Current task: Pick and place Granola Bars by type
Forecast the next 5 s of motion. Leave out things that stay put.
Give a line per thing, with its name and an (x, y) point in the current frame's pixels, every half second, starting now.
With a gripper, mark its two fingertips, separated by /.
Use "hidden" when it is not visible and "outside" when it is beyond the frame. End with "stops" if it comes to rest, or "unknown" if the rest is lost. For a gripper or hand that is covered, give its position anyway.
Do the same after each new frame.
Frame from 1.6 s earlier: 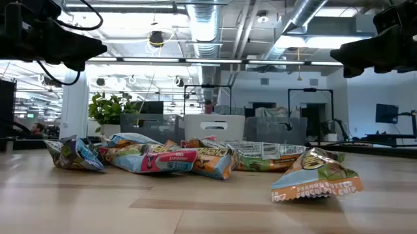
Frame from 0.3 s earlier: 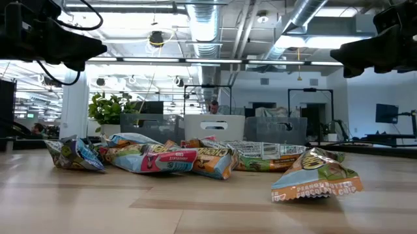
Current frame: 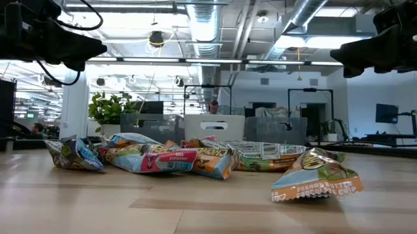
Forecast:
robot's left gripper: (105, 49)/(101, 45) (106, 49)/(102, 45) (107, 55)/(104, 47) (108, 42)/(105, 32) (110, 46)/(108, 35) (106, 31)/(102, 18) outside outside outside outside outside
robot's right gripper: (338, 50)/(330, 54) (338, 50)/(330, 54) (338, 50)/(330, 54) (339, 35)/(331, 47) (331, 28)/(326, 41) outside outside outside outside/(265, 10) (259, 84)/(261, 90) (250, 112)/(254, 116)

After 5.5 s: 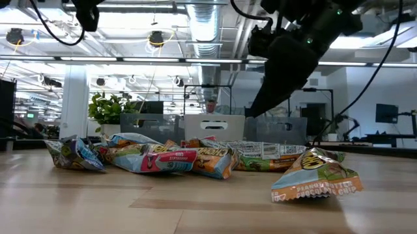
pink and blue granola bar: hidden hidden hidden hidden hidden hidden (244, 128) (238, 78) (274, 88) (279, 119) hidden
robot's left gripper: outside outside (124, 1)/outside (124, 1)/outside (125, 6)/outside (125, 8)/outside (126, 11)/outside (123, 21)/(121, 11) (122, 29)/(120, 21) (121, 30)/(120, 20) (111, 31)/(107, 20)
robot's right gripper: (251, 114)/(251, 115) (240, 134)/(243, 134) (247, 138)/(248, 137) (248, 141)/(248, 140) (247, 159)/(248, 158) (246, 157)/(247, 157) (236, 143)/(237, 143) (232, 77)/(235, 79) (265, 93)/(268, 93) (265, 117)/(269, 117) (256, 88)/(264, 89)

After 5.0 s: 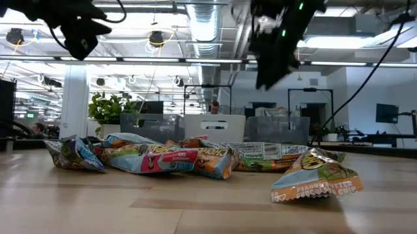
purple and blue granola bar: (74, 154) (74, 154) (74, 154) (74, 154) (74, 154) (64, 153) (115, 83) (150, 75) hidden hidden hidden
robot's left gripper: (111, 31)/(107, 20) (95, 84)/(86, 74) (94, 114)/(78, 108) (95, 137)/(67, 134) (74, 159)/(44, 159) (46, 159)/(35, 157) (112, 79)/(108, 74) (141, 80)/(144, 79) (151, 97)/(156, 94) (162, 84)/(167, 77) (162, 66)/(161, 54)
robot's right gripper: (256, 88)/(264, 89) (260, 55)/(264, 58) (271, 51)/(273, 54) (271, 51)/(273, 54) (271, 47)/(272, 50) (271, 47)/(272, 50) (271, 47)/(272, 50) (268, 46)/(270, 49) (268, 46)/(269, 49) (266, 43)/(267, 47) (262, 64)/(261, 71)

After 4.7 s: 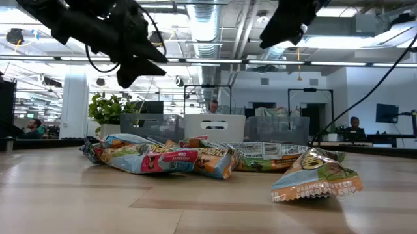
orange and blue granola bar: hidden hidden hidden hidden (259, 140) (244, 79) (228, 88) (218, 94) hidden hidden hidden
robot's left gripper: (167, 72)/(168, 61) (161, 68)/(159, 56) (151, 79)/(149, 68) (147, 85)/(145, 74) (147, 85)/(145, 75) (147, 87)/(145, 77) (150, 86)/(149, 77) (150, 88)/(150, 78) (150, 90)/(151, 80) (124, 105)/(114, 102) (114, 128)/(100, 130)
robot's right gripper: (261, 40)/(261, 46) (256, 88)/(256, 94) (254, 132)/(256, 138) (261, 160)/(269, 163) (260, 154)/(264, 156) (235, 77)/(239, 82) (220, 70)/(224, 74) (213, 91)/(217, 95) (211, 72)/(219, 84) (239, 48)/(243, 59) (253, 29)/(256, 41)

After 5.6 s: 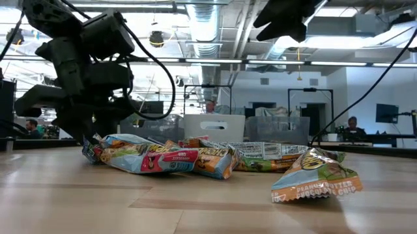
purple and blue granola bar: (108, 148) (116, 132) (135, 109) (150, 91) hidden hidden hidden hidden hidden hidden hidden
robot's left gripper: (107, 158)/(93, 160) (107, 145)/(105, 146) (154, 99)/(153, 99) (158, 95)/(158, 95) (163, 93)/(167, 94) (172, 92)/(174, 90) (170, 91)/(172, 89) (154, 97)/(153, 95) (145, 95)/(140, 93) (139, 97)/(133, 95) (144, 96)/(139, 94)
robot's right gripper: (255, 28)/(257, 39) (256, 30)/(258, 39) (257, 33)/(259, 41) (257, 33)/(259, 41) (262, 39)/(264, 46) (281, 51)/(280, 60) (251, 81)/(251, 90) (206, 100)/(211, 109) (189, 114)/(197, 122) (198, 131)/(208, 135) (202, 145)/(212, 148)

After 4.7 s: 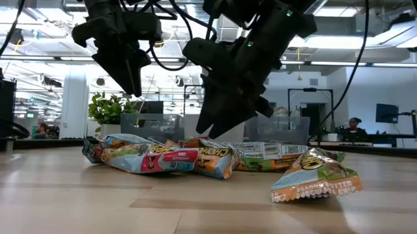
pink and blue granola bar: (195, 145) (203, 145) (214, 144) (235, 88) (274, 68) hidden hidden hidden hidden hidden hidden
pink and blue granola bar: (151, 159) (143, 159) (130, 161) stops
orange and blue granola bar: (206, 161) (210, 160) (216, 159) stops
light blue granola bar: (130, 146) (115, 147) (91, 150) stops
robot's left gripper: (140, 97)/(133, 95) (145, 95)/(140, 93) (146, 95)/(141, 93) (151, 93)/(147, 92) (160, 88)/(158, 87) (170, 82)/(173, 79) (185, 70)/(187, 63) (215, 66)/(214, 54) (282, 78)/(284, 64) (266, 136)/(267, 132) (256, 148)/(257, 146)
robot's right gripper: (201, 132)/(210, 136) (198, 158)/(209, 163) (217, 152)/(219, 153) (229, 92)/(230, 92) (274, 71)/(275, 71) (278, 109)/(282, 108) (259, 85)/(267, 84) (279, 27)/(282, 34) (341, 28)/(337, 38) (361, 32)/(353, 43) (361, 32)/(355, 41)

